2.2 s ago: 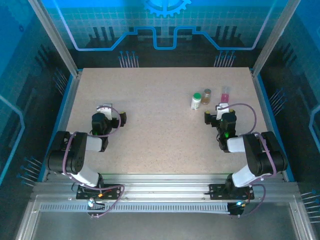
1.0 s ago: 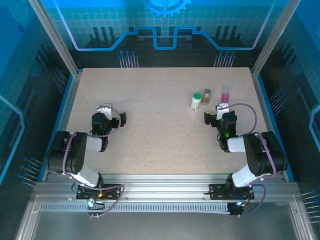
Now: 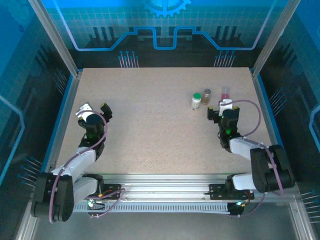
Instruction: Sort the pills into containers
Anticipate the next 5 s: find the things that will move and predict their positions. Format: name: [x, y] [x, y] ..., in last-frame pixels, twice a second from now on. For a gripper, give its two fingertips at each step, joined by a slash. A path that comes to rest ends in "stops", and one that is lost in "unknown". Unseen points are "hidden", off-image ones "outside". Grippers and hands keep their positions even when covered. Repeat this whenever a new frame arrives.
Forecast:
pink and clear pill organizer: [225, 95] hidden hidden hidden [225, 95] [225, 95] [227, 95] [230, 95] [202, 108] [173, 121] [173, 122]
robot's left gripper: [86, 115]/[102, 106] [93, 112]/[108, 105] [98, 112]/[113, 106] [98, 112]/[113, 106] [99, 112]/[114, 106] [99, 113]/[114, 106] [99, 113]/[114, 106] [104, 112]/[119, 107] [105, 111]/[121, 105] [105, 118]/[121, 112] [107, 120]/[123, 114]
robot's right gripper: [213, 107]/[231, 107] [217, 91]/[235, 94] [224, 91]/[238, 94] [221, 87]/[233, 88] [219, 92]/[227, 92] [220, 92]/[228, 93] [222, 93]/[228, 93] [228, 88]/[235, 90] [178, 107]/[185, 106] [170, 115]/[177, 116] [169, 117]/[179, 121]

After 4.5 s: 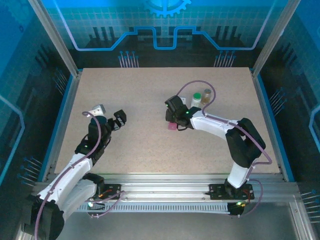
robot's left gripper: [105, 118]/[121, 112] [107, 120]/[123, 114] [125, 121]/[139, 118] [129, 122]/[143, 121] [129, 123]/[143, 121] [129, 122]/[143, 121] [137, 124]/[151, 126] [157, 127]/[167, 133] [159, 128]/[167, 135] stops
robot's right gripper: [170, 115]/[177, 116] [169, 117]/[179, 121] [176, 106]/[186, 107] [169, 112]/[176, 109] [169, 117]/[176, 115] [171, 120]/[178, 118] [173, 120]/[178, 119] stops

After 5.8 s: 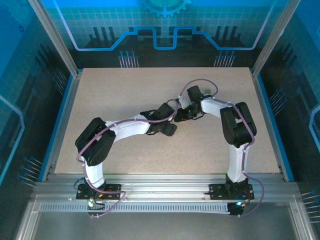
robot's left gripper: [162, 124]/[172, 129] [161, 126]/[171, 132] [162, 128]/[169, 133] [160, 128]/[166, 131] [156, 128]/[164, 131] [155, 128]/[165, 131] [156, 119]/[166, 121] [157, 124]/[166, 127] [155, 124]/[164, 128] [155, 127]/[164, 132] [155, 129]/[163, 135]

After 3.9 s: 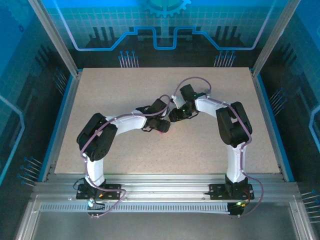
pink and clear pill organizer: [167, 127] [167, 126] [167, 126] [166, 125] [165, 124] [164, 125] [163, 127] [162, 128] stops
robot's left gripper: [157, 124]/[165, 127] [155, 125]/[164, 130] [155, 129]/[163, 134] [156, 130]/[161, 134] [152, 128]/[158, 130] [152, 125]/[160, 127] [150, 117]/[158, 121] [150, 113]/[158, 117] [149, 113]/[157, 118] [153, 114]/[160, 122] [153, 120]/[157, 130]
robot's right gripper: [171, 120]/[174, 119] [171, 120]/[174, 119] [171, 120]/[174, 119] [171, 121]/[174, 119] [171, 119]/[174, 118] [169, 120]/[174, 118] [167, 123]/[174, 121] [167, 124]/[175, 122] [165, 126]/[171, 124] stops

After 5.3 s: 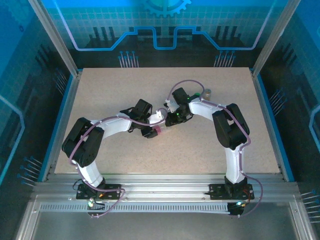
pink and clear pill organizer: [160, 129] [160, 129] [160, 129] [159, 128] [159, 128] [158, 127] [158, 127] [158, 127] [159, 126] [166, 120] [171, 116]
robot's left gripper: [152, 123]/[155, 133] [151, 123]/[155, 133] [150, 126]/[153, 136] [149, 126]/[152, 136] [150, 129]/[153, 136] [149, 128]/[151, 133] [148, 126]/[151, 131] [144, 119]/[148, 125] [140, 111]/[146, 118] [123, 94]/[137, 98] [124, 116]/[137, 117]
robot's right gripper: [166, 125]/[170, 124] [166, 125]/[170, 124] [166, 125]/[169, 124] [166, 125]/[169, 124] [166, 125]/[169, 123] [165, 124]/[168, 122] [165, 123]/[167, 121] [165, 123]/[167, 121] [165, 122]/[168, 121] [174, 117]/[178, 117] [180, 112]/[183, 113]

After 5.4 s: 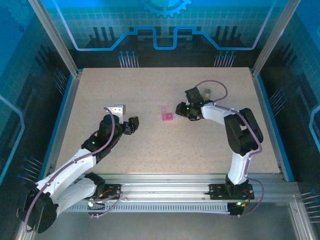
amber pill jar with grey lid: [206, 97] hidden [206, 97] [206, 97] [206, 97] [208, 95] [211, 93] [201, 98] [178, 109] [168, 114] [166, 115]
robot's left gripper: [123, 117]/[136, 117] [119, 112]/[133, 113] [115, 114]/[132, 114] [117, 114]/[133, 115] [117, 114]/[134, 115] [118, 115]/[134, 115] [128, 115]/[143, 117] [144, 108]/[158, 117] [157, 111]/[166, 127] [164, 112]/[171, 129] [166, 114]/[172, 130]
robot's right gripper: [178, 111]/[184, 113] [183, 93]/[191, 93] [206, 86]/[217, 87] [203, 86]/[214, 88] [202, 91]/[211, 92] [205, 91]/[210, 92] [211, 87]/[217, 87] [203, 91]/[209, 90] [175, 107]/[181, 104] [169, 110]/[174, 107] [167, 110]/[172, 107]

